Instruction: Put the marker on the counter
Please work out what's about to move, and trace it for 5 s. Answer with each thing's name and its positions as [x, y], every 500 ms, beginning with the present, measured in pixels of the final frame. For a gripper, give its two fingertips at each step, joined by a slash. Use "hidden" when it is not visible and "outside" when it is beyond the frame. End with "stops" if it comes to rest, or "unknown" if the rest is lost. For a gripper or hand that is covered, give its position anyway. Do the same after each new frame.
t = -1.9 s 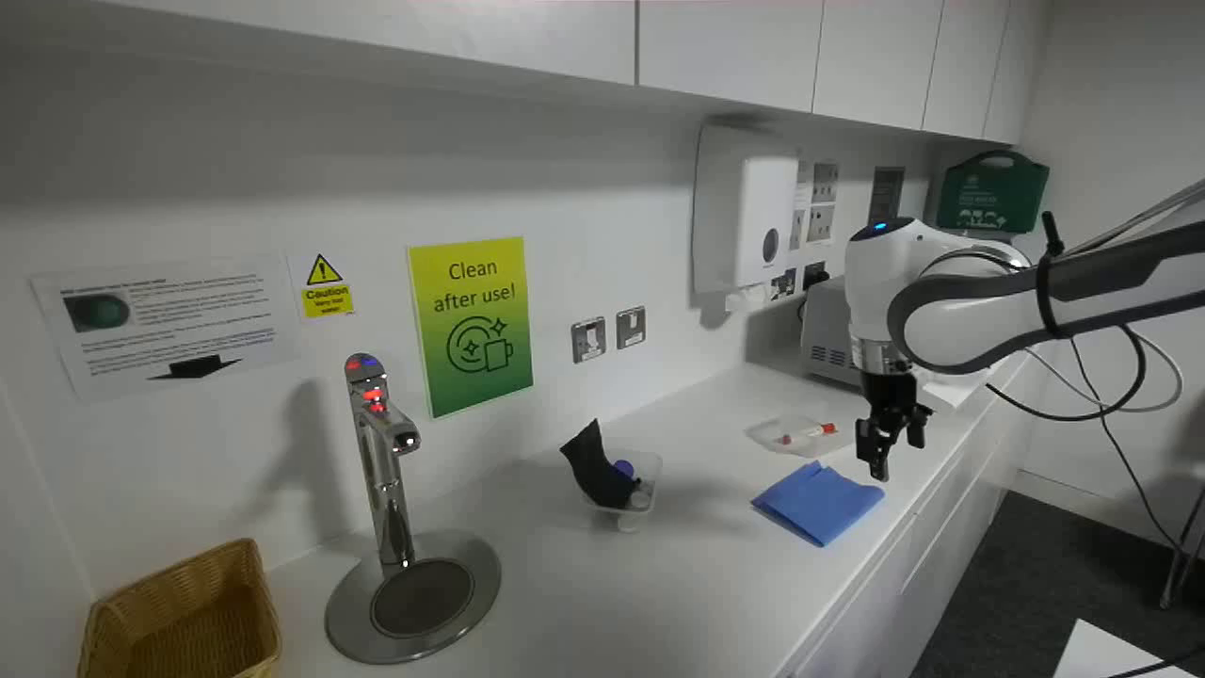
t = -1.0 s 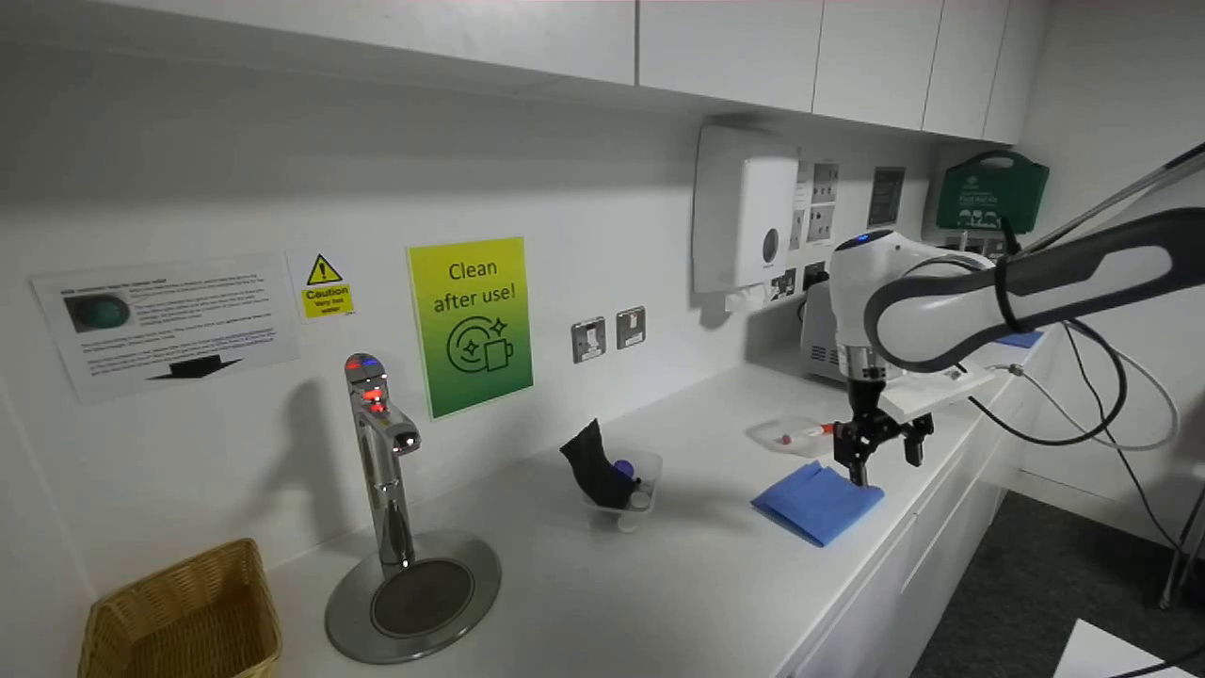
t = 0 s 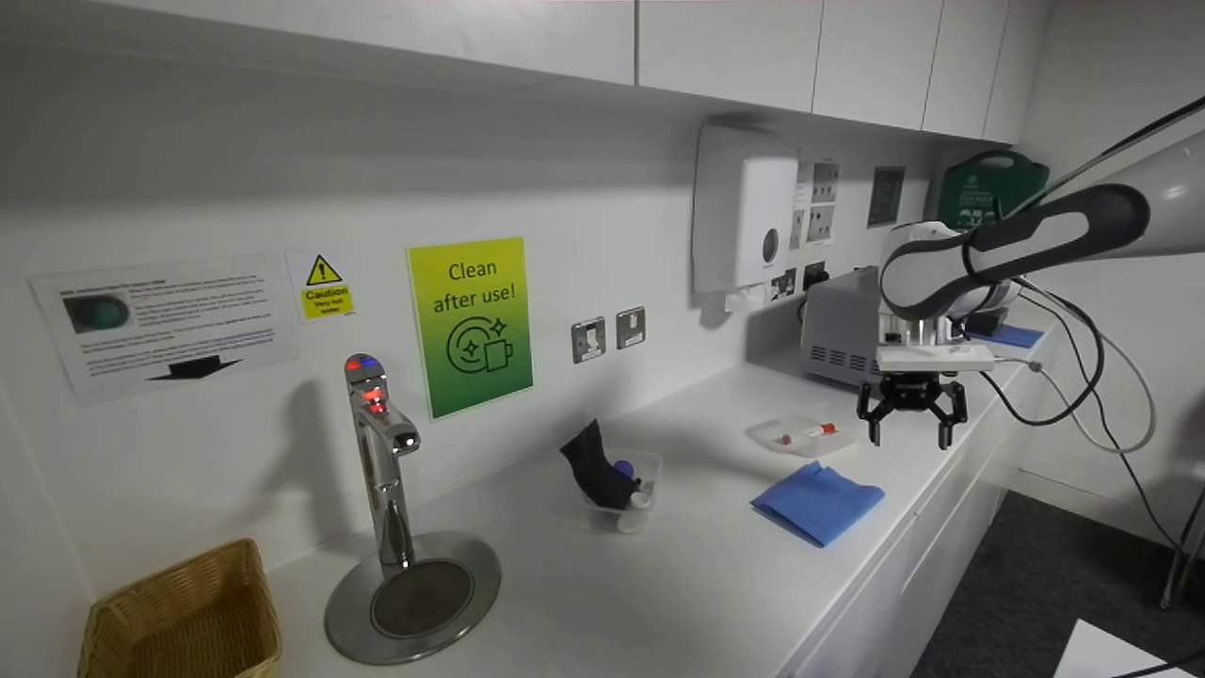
gripper: [939, 447]/[878, 445] [937, 448]/[876, 445] [925, 445]/[869, 433] [897, 416]/[855, 399] [873, 399]/[841, 381] [867, 397]/[834, 380] [853, 404]/[818, 389] [853, 403]/[818, 388] [850, 415]/[817, 401] [843, 422]/[818, 411] [841, 431]/[819, 420]

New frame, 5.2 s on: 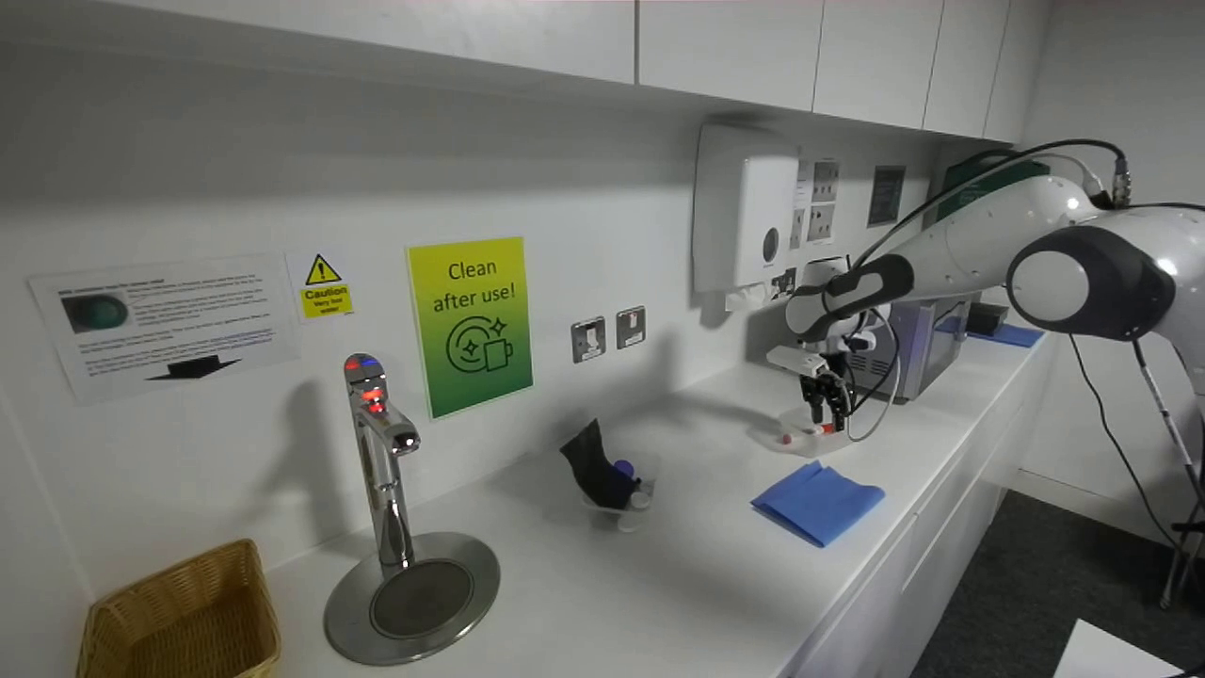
white marker with red cap: [808, 433] [808, 433] [808, 433] [802, 431] [798, 431] [799, 431] [801, 431] [804, 426] [807, 410] [795, 392] [759, 376]
gripper: [838, 431]/[818, 422] [833, 423]/[813, 413] [828, 427]/[808, 417] [817, 432]/[798, 423] [815, 433]/[794, 423] [810, 435]/[791, 427] [801, 436]/[793, 433] [802, 432]/[795, 428] [806, 415]/[799, 412] [799, 395]/[791, 392] [757, 378]/[750, 374]

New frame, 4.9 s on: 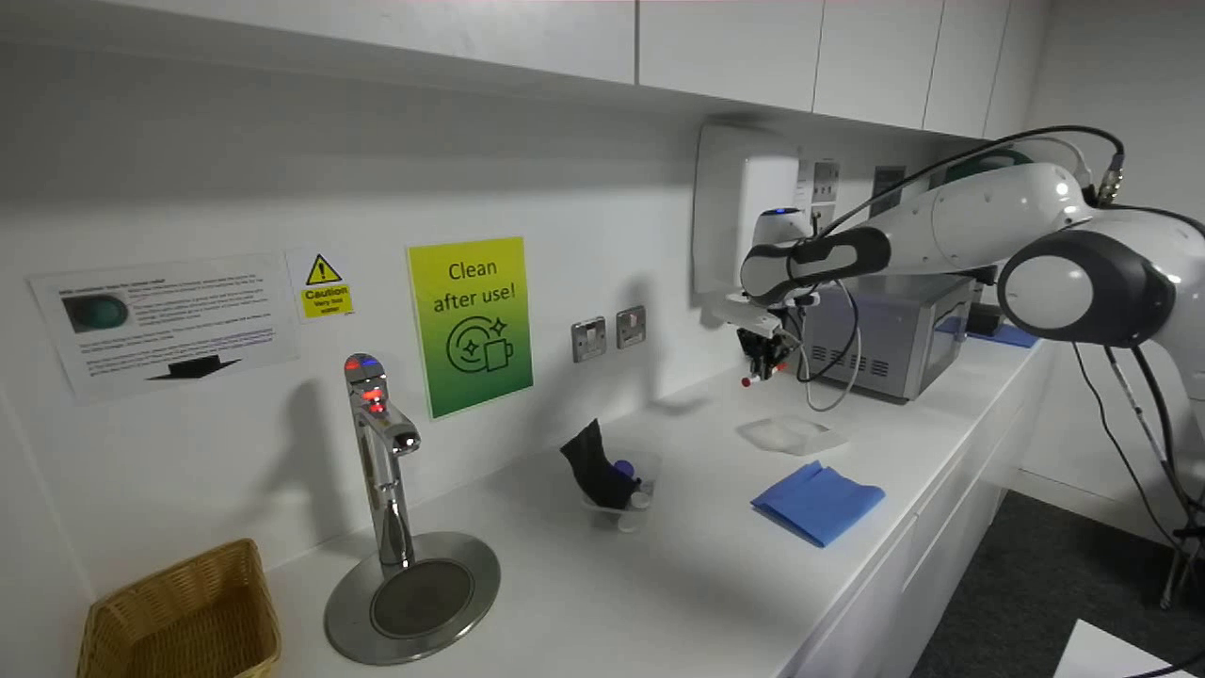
white marker with red cap: [764, 375] [725, 383] [709, 407] [705, 418] [703, 424] stops
gripper: [764, 379]/[757, 375] [721, 385]/[713, 382] [709, 415]/[700, 413] [707, 426]/[699, 423] [706, 422]/[698, 420] [716, 423]/[689, 416] [731, 414]/[695, 408] [736, 383]/[698, 377] [729, 375]/[690, 368] [734, 383]/[692, 377] [764, 385]/[718, 381]

